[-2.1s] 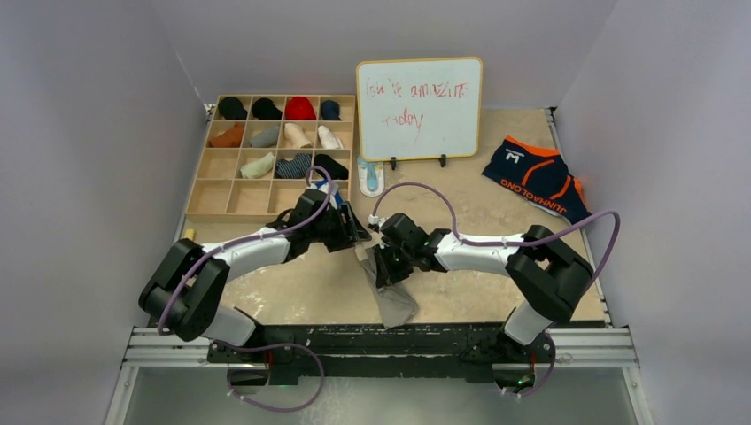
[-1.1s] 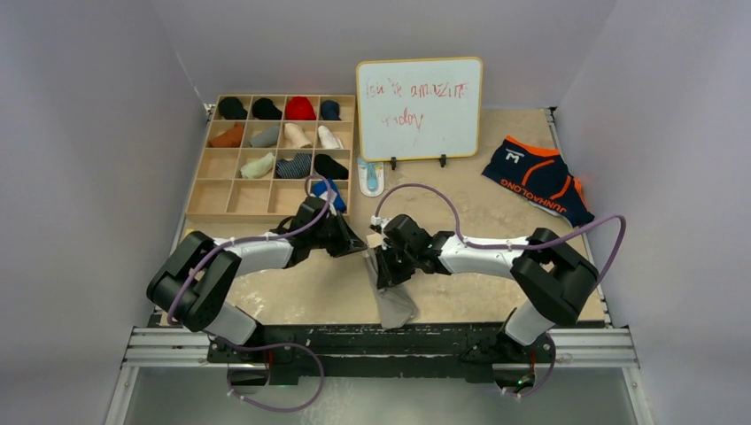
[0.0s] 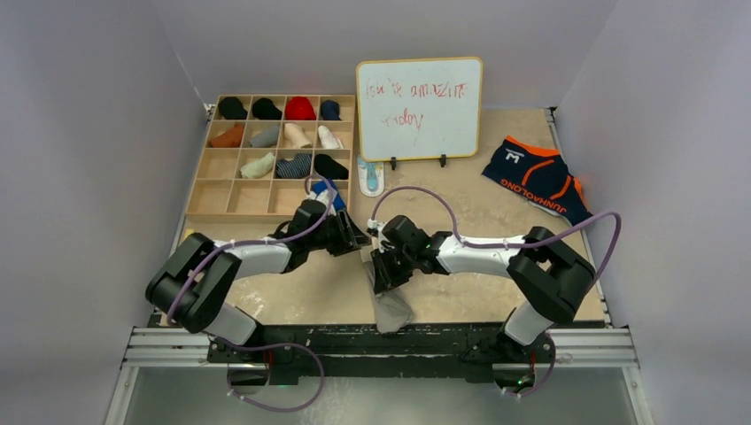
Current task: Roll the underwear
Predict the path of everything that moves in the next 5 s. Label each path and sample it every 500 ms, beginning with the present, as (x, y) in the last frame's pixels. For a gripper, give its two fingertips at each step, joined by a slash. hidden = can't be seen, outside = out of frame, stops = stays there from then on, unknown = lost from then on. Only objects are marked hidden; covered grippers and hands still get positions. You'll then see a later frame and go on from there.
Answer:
grey underwear with cream waistband: (387, 288) (391, 289) (391, 289) (393, 289) (393, 287) (394, 285) (394, 283) (394, 281) (395, 279) stops
robot's left gripper: (361, 245)/(370, 240) (364, 245)/(377, 238) (373, 253)/(383, 248) (373, 251)/(374, 250) (374, 247)/(376, 247) (375, 248)/(376, 247) (375, 247)/(377, 247) (375, 247)/(377, 247) (376, 247)/(377, 246) (375, 247)/(378, 246) (362, 244)/(377, 236)
robot's right gripper: (375, 290)/(379, 289) (380, 289)/(384, 287) (381, 289)/(384, 287) (381, 287)/(388, 283) (386, 251)/(403, 246) (381, 240)/(398, 236) (379, 243)/(391, 239) (386, 243)/(386, 243) (374, 250)/(374, 250) stops

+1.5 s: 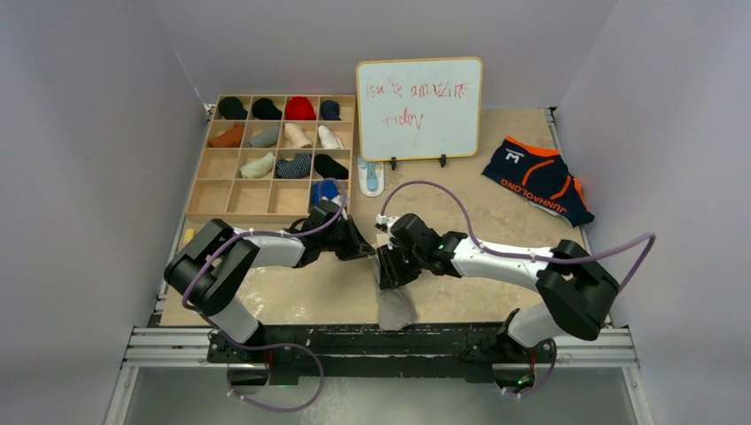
grey underwear with cream waistband: (393, 289) (393, 287) (394, 285) (394, 283) (394, 281) (395, 279) (395, 277) (396, 275) (396, 273) stops
robot's left gripper: (373, 251)/(374, 250) (374, 247)/(376, 247) (375, 248)/(376, 247) (375, 247)/(377, 247) (375, 247)/(377, 247) (376, 247)/(377, 246) (375, 247)/(378, 246) (362, 244)/(377, 236) (355, 247)/(371, 238) (354, 242)/(375, 231) (368, 244)/(391, 235)
robot's right gripper: (381, 287)/(388, 283) (386, 250)/(403, 246) (381, 240)/(398, 236) (379, 243)/(391, 239) (386, 243)/(386, 243) (374, 250)/(374, 250) (375, 258)/(375, 258) (376, 253)/(377, 253) (368, 258)/(376, 256) (370, 245)/(384, 242) (400, 250)/(415, 250)

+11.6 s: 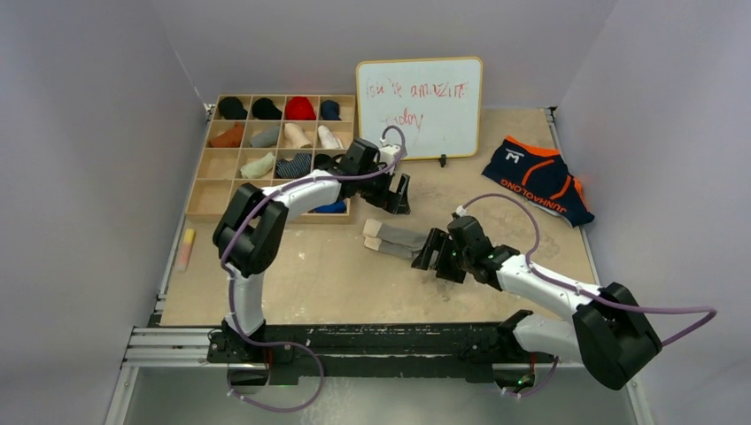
robot's left gripper: (388, 202)/(409, 212) (384, 220)/(404, 229) (383, 242)/(403, 244) (390, 249)/(408, 244) (379, 245)/(397, 243) (375, 259)/(383, 258) (382, 260)/(386, 260) (384, 265)/(387, 265) (375, 257)/(383, 258) (369, 257)/(382, 259) (378, 261)/(384, 262)
robot's right gripper: (414, 264)/(436, 273) (420, 242)/(438, 253) (414, 217)/(430, 226) (422, 213)/(442, 220) (411, 249)/(429, 257) (396, 261)/(411, 271) (396, 261)/(407, 269) (395, 261)/(406, 269) (392, 262)/(403, 270) stops

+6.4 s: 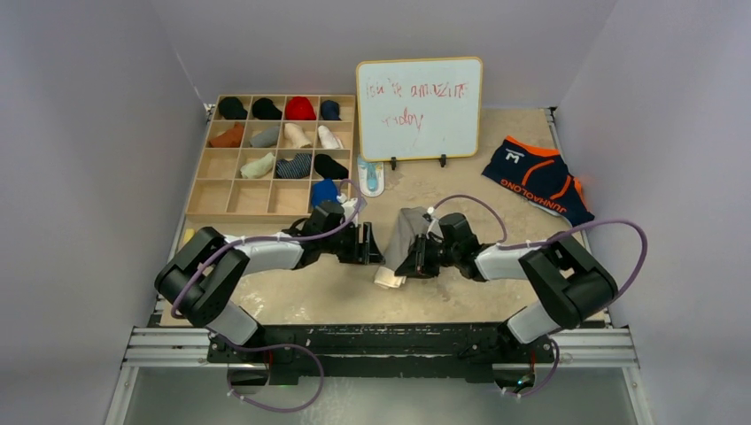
grey underwear with cream waistband: (401, 245) (399, 245) (397, 245) (395, 245) (393, 245) (389, 245) (386, 245) stops
robot's left gripper: (370, 260)/(385, 261) (371, 280)/(381, 280) (375, 281)/(383, 280) (380, 279)/(381, 278) (379, 278)/(380, 277) (373, 277)/(374, 277) (369, 278)/(371, 278) (368, 278)/(370, 278) (368, 278)/(369, 278) (367, 279)/(370, 278) (356, 278)/(368, 276)
robot's right gripper: (395, 273)/(397, 274) (391, 276)/(392, 276) (391, 275)/(393, 276) (389, 274)/(394, 276) (398, 245)/(412, 240) (383, 267)/(388, 246) (384, 295)/(381, 278) (387, 289)/(384, 276) (383, 285)/(381, 277) stops

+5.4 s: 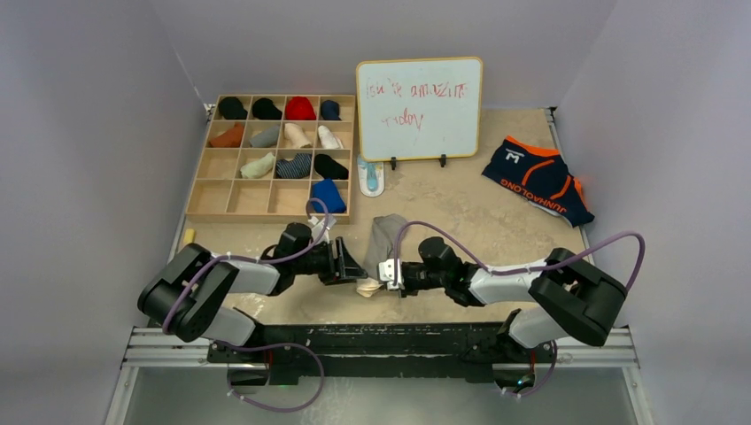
robot's left gripper: (356, 278)/(366, 274) (361, 284)/(367, 278) (364, 283)/(366, 282) (364, 282)/(366, 281) (362, 282)/(363, 281) (342, 276)/(355, 268) (341, 273)/(355, 268) (346, 271)/(360, 269) (349, 280)/(363, 281) (356, 281)/(368, 282) (363, 282)/(373, 283)

